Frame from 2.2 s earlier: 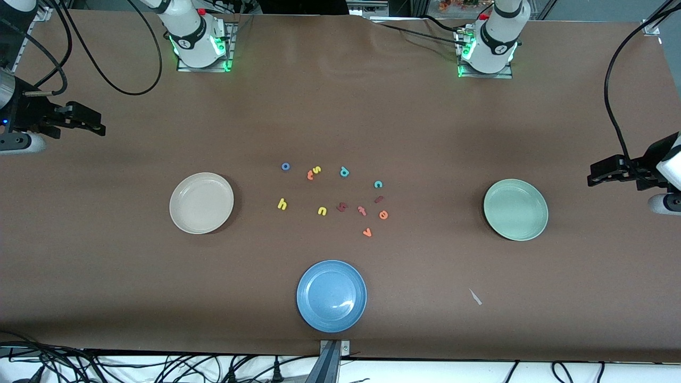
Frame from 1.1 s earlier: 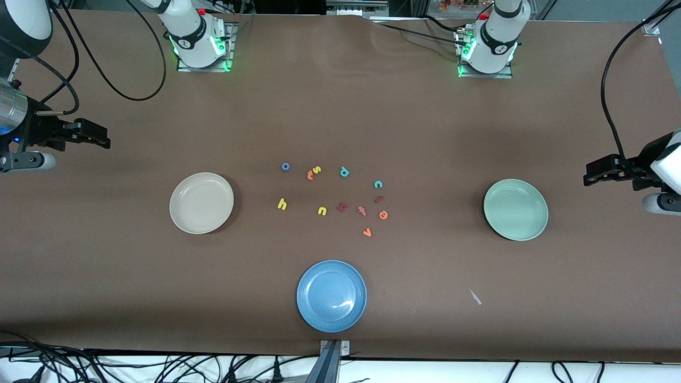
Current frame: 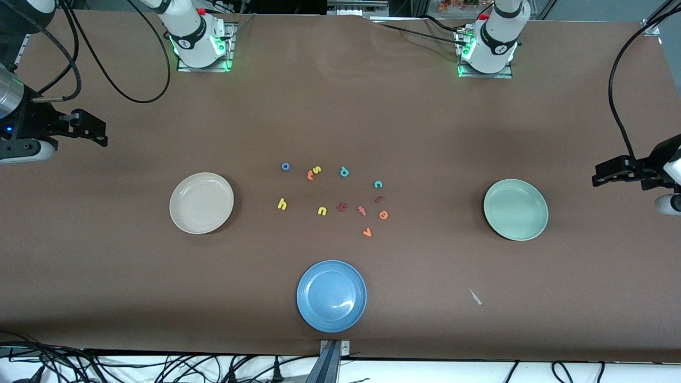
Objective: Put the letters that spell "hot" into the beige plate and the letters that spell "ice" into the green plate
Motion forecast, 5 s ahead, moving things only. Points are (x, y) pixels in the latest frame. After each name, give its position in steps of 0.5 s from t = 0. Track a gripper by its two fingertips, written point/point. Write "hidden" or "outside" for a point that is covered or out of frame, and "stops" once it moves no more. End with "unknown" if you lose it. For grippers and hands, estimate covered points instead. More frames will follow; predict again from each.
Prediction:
robot's left gripper: (595, 182)/(641, 185) (602, 182)/(648, 184) (616, 182)/(661, 183) (608, 182)/(653, 184) (610, 182)/(655, 184) (610, 182)/(655, 183) (604, 182)/(648, 184) stops

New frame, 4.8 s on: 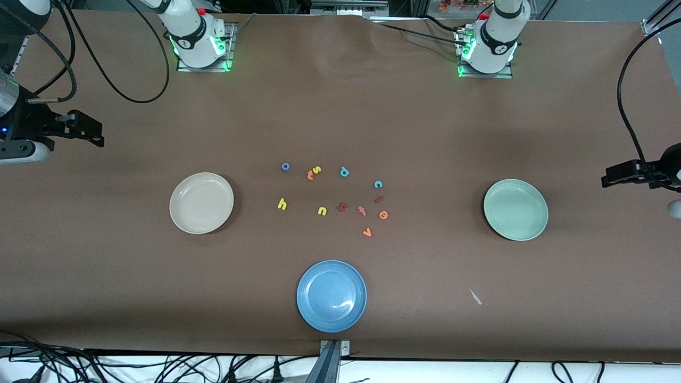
robot's left gripper: (604, 182)/(648, 184) (604, 182)/(648, 184) (602, 183)/(645, 184) (600, 183)/(643, 185) (599, 184)/(642, 186) (599, 184)/(641, 186) (551, 185)/(593, 188) (451, 197)/(486, 194) (385, 193)/(413, 189) (376, 181)/(399, 178) (371, 187)/(391, 183)
robot's right gripper: (56, 146)/(101, 143) (56, 146)/(101, 143) (56, 146)/(101, 143) (56, 146)/(101, 143) (56, 146)/(101, 143) (57, 146)/(102, 142) (57, 146)/(101, 143) (51, 146)/(95, 144) (50, 146)/(94, 144) (56, 139)/(99, 137) (74, 144)/(116, 141)

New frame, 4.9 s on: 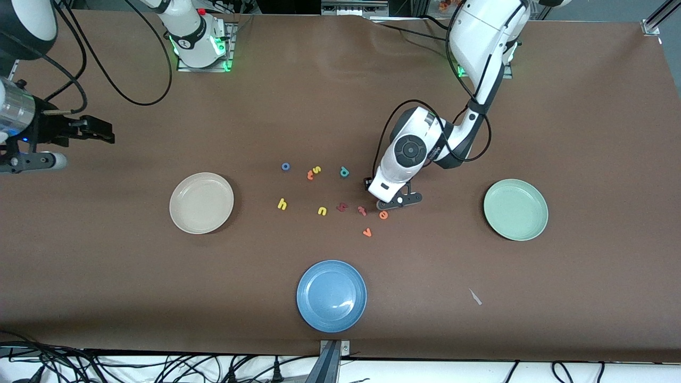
robot's left gripper: (371, 187)/(392, 183) (370, 186)/(388, 182) (374, 186)/(383, 183) (376, 187)/(383, 185) (426, 193)/(434, 191) (525, 193)/(533, 193) (534, 201)/(542, 201) (529, 213)/(550, 211) (461, 210)/(489, 202) (394, 219)/(419, 209) (379, 223)/(402, 211)
robot's right gripper: (70, 142)/(112, 139) (114, 165)/(152, 159) (173, 173)/(207, 168) (219, 172)/(249, 170) (243, 166)/(272, 166) (259, 165)/(287, 166) (268, 164)/(295, 164) (271, 164)/(297, 164) (275, 165)/(295, 165) (283, 166)/(291, 166) (280, 168)/(287, 168)

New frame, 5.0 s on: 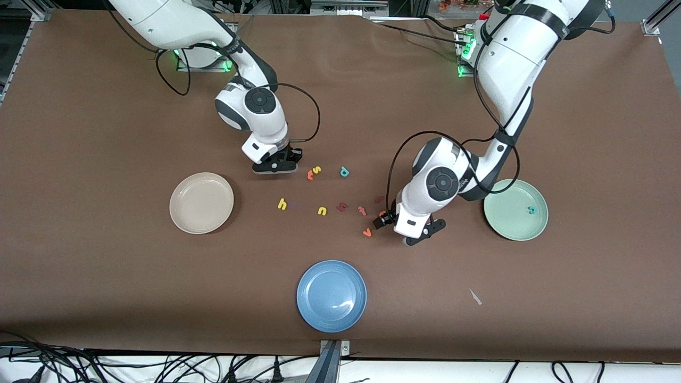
yellow letter h: (282, 204) (282, 204) (282, 204) (282, 204) (282, 204) (282, 204) (282, 204) (282, 204) (282, 204) (282, 204) (248, 212)
orange letter e: (383, 215) hidden hidden hidden hidden hidden hidden hidden hidden hidden (517, 215)
robot's left gripper: (379, 223)/(402, 211) (376, 221)/(398, 211) (377, 220)/(393, 212) (379, 219)/(391, 213) (377, 217)/(388, 211) (392, 226)/(399, 222) (492, 214)/(501, 211) (527, 211)/(535, 210) (518, 217)/(538, 215) (463, 212)/(493, 206) (387, 211)/(415, 206)
robot's right gripper: (280, 168)/(288, 167) (243, 180)/(251, 179) (199, 195)/(208, 192) (190, 200)/(214, 193) (223, 202)/(251, 197) (258, 194)/(285, 195) (268, 200)/(293, 204) (270, 200)/(294, 204) (277, 202)/(292, 205) (279, 205)/(286, 206) (245, 214)/(253, 215)

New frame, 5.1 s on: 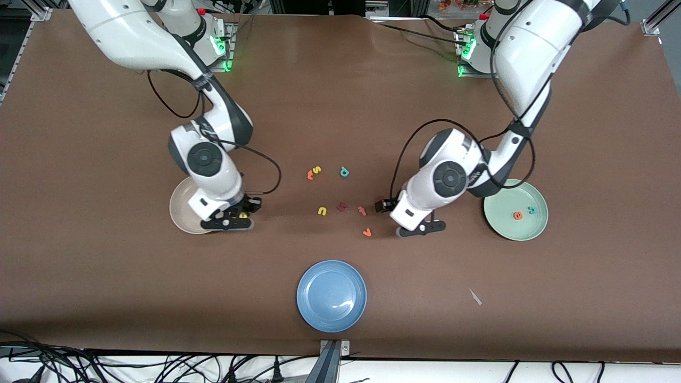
yellow letter h: (243, 213) (215, 194) (218, 190) hidden hidden (218, 190) stops
dark red letter i: (379, 199) hidden hidden hidden hidden hidden hidden (499, 209) stops
robot's left gripper: (382, 209)/(410, 205) (371, 201)/(397, 200) (369, 200)/(388, 199) (376, 201)/(378, 201) (393, 211)/(394, 211) (496, 208)/(498, 208) (516, 207)/(518, 207) (506, 214)/(525, 212) (555, 206)/(593, 201) (572, 194)/(614, 191) (572, 191)/(613, 192)
robot's right gripper: (239, 214)/(247, 214) (210, 190)/(220, 190) (200, 186)/(229, 185) (235, 174)/(263, 176) (273, 169)/(300, 173) (290, 168)/(314, 172) (294, 173)/(317, 176) (297, 176)/(313, 179) (302, 179)/(307, 179) (275, 188)/(281, 189) (203, 195)/(209, 194)

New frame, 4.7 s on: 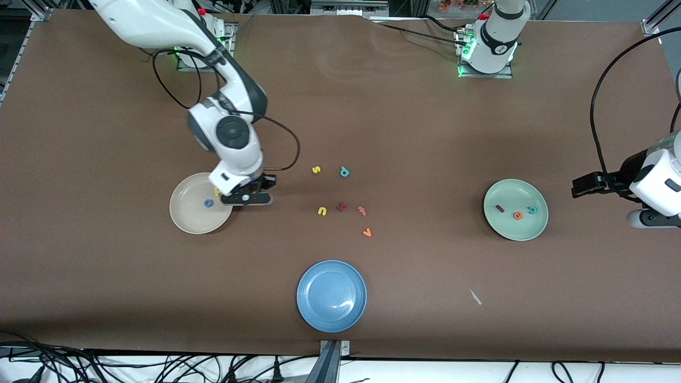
robot's left gripper: (575, 193)/(618, 192) (571, 191)/(612, 192) (569, 188)/(612, 189) (564, 179)/(609, 180) (574, 178)/(619, 176) stops
robot's right gripper: (251, 191)/(257, 191) (181, 197)/(188, 195) (170, 196)/(192, 191) (161, 197)/(190, 190) (113, 166)/(149, 159) (82, 139)/(120, 134) (83, 139)/(121, 133) (81, 138)/(119, 132) (71, 138)/(114, 132) (54, 137)/(98, 132) (58, 135)/(102, 133)

